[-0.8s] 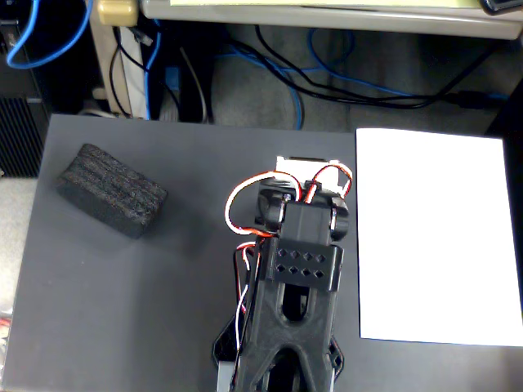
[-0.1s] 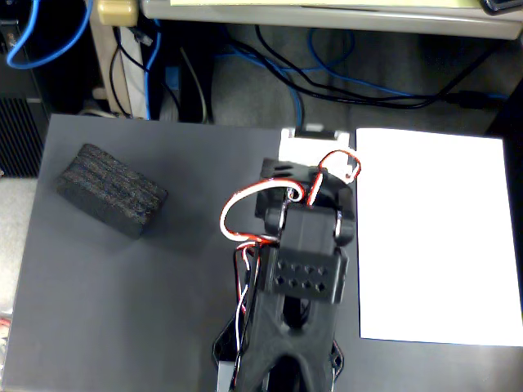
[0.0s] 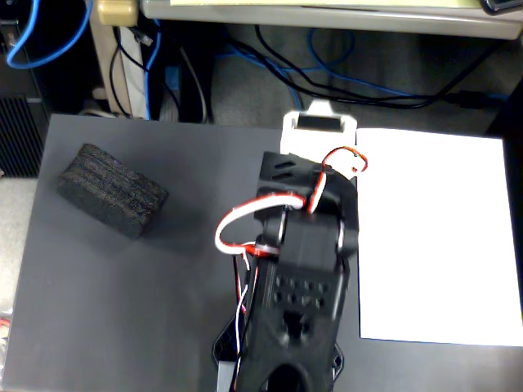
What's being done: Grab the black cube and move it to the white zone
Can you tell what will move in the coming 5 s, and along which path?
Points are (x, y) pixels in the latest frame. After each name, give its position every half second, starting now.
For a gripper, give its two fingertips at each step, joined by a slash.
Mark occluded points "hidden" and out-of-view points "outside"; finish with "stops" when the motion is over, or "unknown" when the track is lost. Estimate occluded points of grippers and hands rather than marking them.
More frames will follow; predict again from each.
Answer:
black foam block: (112, 190) (112, 190) (112, 190) (112, 190) (112, 190) (112, 190) (112, 190) (112, 190) (112, 190) (115, 177) (130, 161)
robot gripper: (320, 101)/(319, 113) (217, 70)/(220, 80) (134, 81)/(142, 85) (88, 154)/(118, 126) (63, 182)/(122, 121) (89, 194)/(140, 131) (74, 207)/(128, 146) (87, 223)/(134, 159) (105, 236)/(143, 169) (122, 208)/(144, 172) (125, 179)/(147, 157)

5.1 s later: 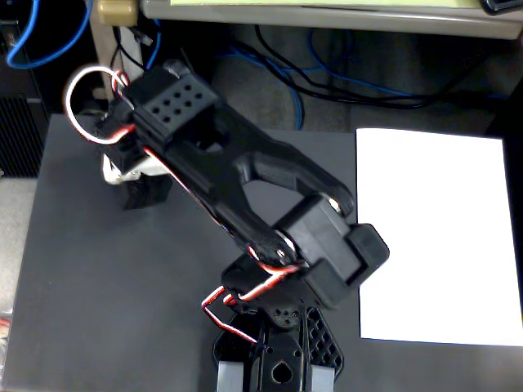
black foam block: (132, 158) (266, 72) (484, 37) (489, 131) (428, 173) (417, 195) stops
robot gripper: (125, 173)/(147, 154) (237, 91)/(268, 100) (445, 33)/(462, 69) (482, 122)/(493, 144) (427, 167)/(438, 202) (406, 140)/(438, 202) (437, 110)/(463, 184) (382, 46)/(384, 102) (340, 52)/(336, 97) (306, 105)/(309, 143) (325, 114)/(323, 128)

